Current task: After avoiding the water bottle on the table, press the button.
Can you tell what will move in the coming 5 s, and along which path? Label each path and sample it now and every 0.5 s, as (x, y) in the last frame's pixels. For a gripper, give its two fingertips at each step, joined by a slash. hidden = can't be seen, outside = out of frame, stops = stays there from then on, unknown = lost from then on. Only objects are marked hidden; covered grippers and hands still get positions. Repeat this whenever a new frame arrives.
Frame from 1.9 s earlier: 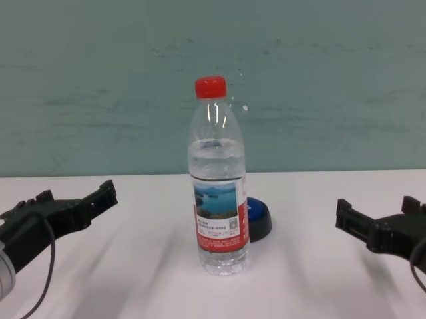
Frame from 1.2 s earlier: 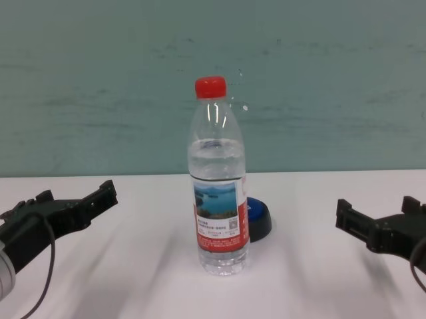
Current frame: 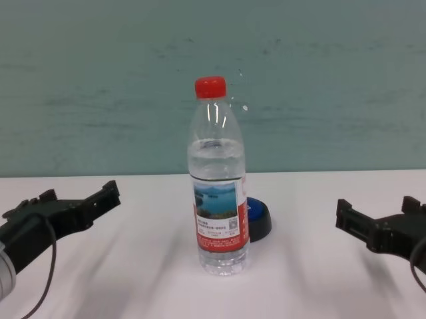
robot's left gripper: (38, 180)/(99, 187) (46, 178)/(106, 187) (48, 173)/(108, 183) (42, 173)/(104, 186) (39, 177)/(103, 192) (45, 188)/(109, 204) (61, 198)/(125, 217) (75, 194)/(137, 218) (85, 191)/(145, 215) (92, 191)/(151, 215) (97, 191)/(156, 215)

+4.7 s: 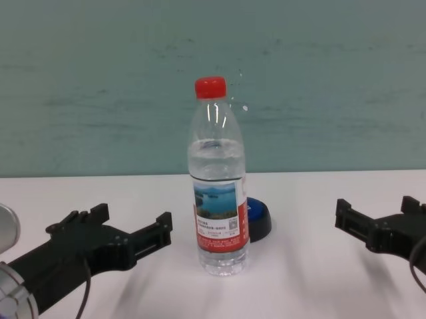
robot's left gripper: (94, 191)/(153, 215) (99, 190)/(158, 214) (105, 187)/(164, 211) (109, 185)/(167, 210) (108, 185)/(166, 209) (97, 184)/(156, 207) (77, 182)/(138, 203) (62, 173)/(123, 193) (60, 164)/(120, 184) (63, 159)/(122, 179) (65, 156)/(123, 176)

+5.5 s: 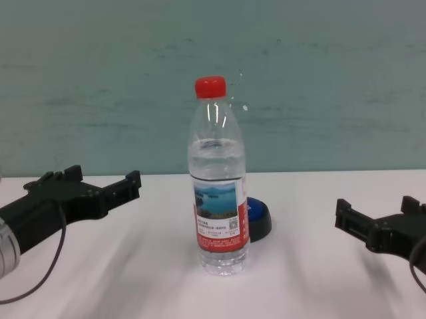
robot's left gripper: (67, 152)/(123, 172) (73, 143)/(127, 164) (88, 134)/(140, 156) (99, 130)/(149, 154) (105, 127)/(154, 152) (109, 123)/(158, 149) (112, 120)/(159, 146) (115, 120)/(161, 145) (121, 120)/(167, 146) (125, 121)/(170, 147) (129, 121)/(173, 147)

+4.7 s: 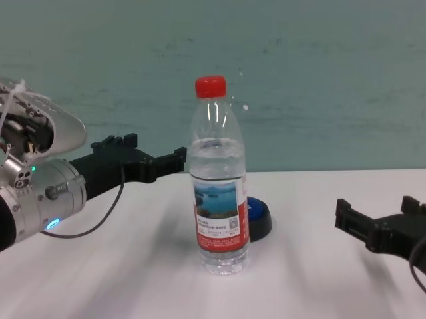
robot's left gripper: (126, 121)/(171, 147) (130, 121)/(174, 147) (132, 121)/(176, 147) (131, 122)/(175, 149) (129, 123)/(173, 149) (123, 123)/(167, 149) (109, 122)/(154, 146) (88, 122)/(135, 145) (61, 122)/(112, 144) (43, 125)/(97, 145) (36, 133)/(92, 151)

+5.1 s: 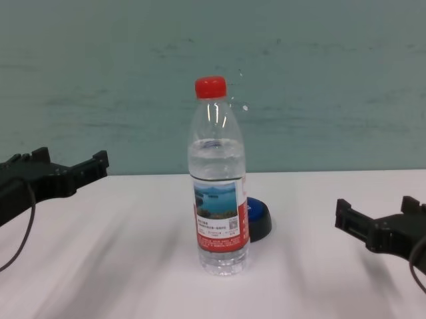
robot's left gripper: (35, 134)/(92, 153) (36, 138)/(95, 156) (43, 141)/(102, 159) (55, 148)/(115, 165) (72, 156)/(132, 174) (84, 162)/(144, 181) stops
robot's right gripper: (336, 199)/(397, 198) (336, 199)/(397, 198) (336, 199)/(397, 198) (336, 199)/(397, 198) (336, 199)/(397, 198) (336, 199)/(397, 198) (336, 199)/(397, 198) (335, 199)/(396, 198) (330, 198)/(391, 199) stops

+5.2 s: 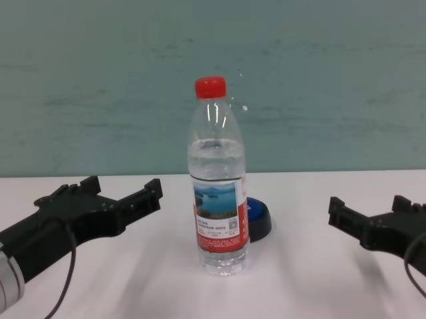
robot's right gripper: (330, 196)/(389, 198) (330, 191)/(388, 192) (327, 183)/(383, 185) (325, 172)/(379, 174) (323, 164)/(375, 164) (317, 162)/(367, 161) (308, 159)/(357, 158) (298, 151)/(345, 150) (279, 153)/(323, 149) (266, 153)/(310, 148) (258, 152)/(301, 147)

